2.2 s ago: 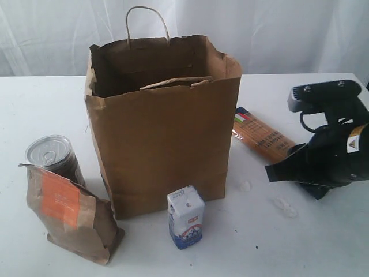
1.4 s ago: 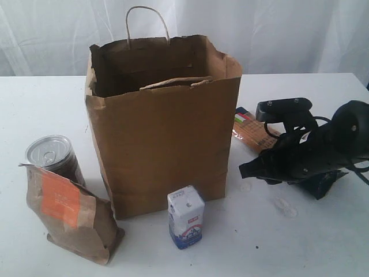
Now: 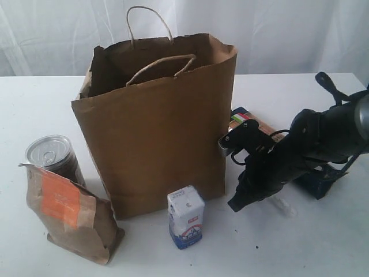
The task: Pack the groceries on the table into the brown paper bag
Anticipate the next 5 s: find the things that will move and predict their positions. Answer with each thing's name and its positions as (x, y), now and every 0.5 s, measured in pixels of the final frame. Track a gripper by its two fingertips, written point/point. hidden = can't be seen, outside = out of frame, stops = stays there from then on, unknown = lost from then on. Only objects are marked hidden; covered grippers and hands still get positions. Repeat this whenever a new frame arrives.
white garlic clove: hidden hidden (269, 140) (276, 72) (219, 29) (177, 40) hidden hidden hidden hidden hidden
robot's right gripper: (242, 195)/(249, 187) (258, 194)/(262, 191) (265, 155)/(269, 153) (278, 84)/(283, 81) (213, 27)/(218, 25) (167, 55)/(171, 53) (155, 61)/(177, 49) outside outside (364, 148)/outside (307, 223)/(331, 209)

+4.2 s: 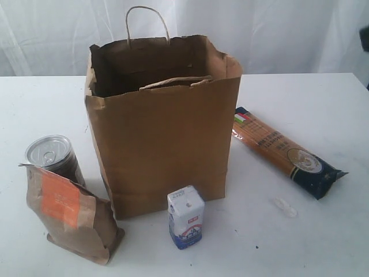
white garlic clove: (290, 212) (290, 212) hidden hidden hidden hidden hidden hidden (309, 134) (330, 22) hidden
robot's right gripper: (362, 39)/outside (343, 205)/outside (292, 239)/(315, 227) (282, 218)/(304, 209) (281, 221)/(302, 211) (278, 225)/(298, 215) (286, 220)/(290, 218) (297, 216)/(301, 214) (309, 150)/(313, 149) (313, 12)/(318, 11) (210, 21)/(214, 19)

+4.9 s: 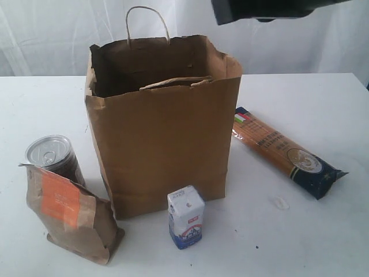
robot's right gripper: (224, 3)/(228, 1) (195, 67)/(198, 65) (181, 71)/(209, 55) outside (325, 31)/(365, 23) (313, 138)/(349, 132) (310, 162)/(346, 157) (280, 198)/(313, 183) (275, 207)/(305, 196) (275, 210)/(303, 199) (266, 213)/(293, 202)

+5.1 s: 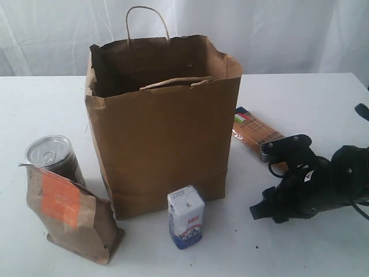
white garlic clove: hidden hidden hidden (314, 40) hidden (213, 10) hidden hidden hidden hidden hidden
robot's right gripper: (266, 213)/(291, 203) (277, 213)/(281, 212) (281, 185)/(284, 184) (305, 77)/(309, 76) outside (213, 21)/(216, 21) (190, 41)/(192, 40) (178, 72)/(180, 71) (177, 67)/(179, 67) (167, 80)/(189, 69) (166, 22)/(196, 10)

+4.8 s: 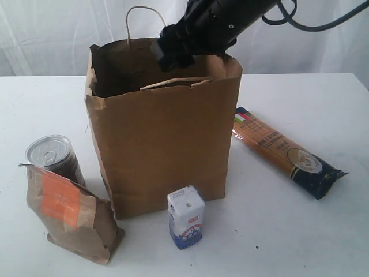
robot's right gripper: (162, 67)/(191, 54) outside outside (368, 136)/(368, 136) (351, 190)/(351, 189) (349, 224)/(349, 224) (343, 245)/(343, 245) (353, 234)/(353, 234) stops

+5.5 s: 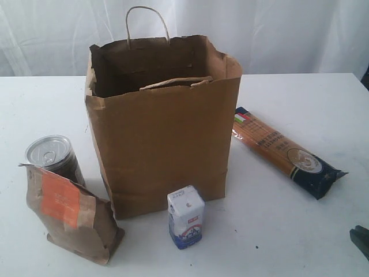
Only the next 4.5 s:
dark can with silver pull-tab lid: (56, 168) (56, 168) (56, 168) (56, 168) (56, 168) (47, 154) (34, 137) (20, 96) (70, 61) (111, 33)
robot's left gripper: outside outside (11, 116)/(69, 110) (23, 132)/(78, 131) (30, 142)/(83, 142) (25, 155)/(77, 160) (30, 153)/(72, 157) outside/(35, 79) outside (100, 1)/(138, 8)

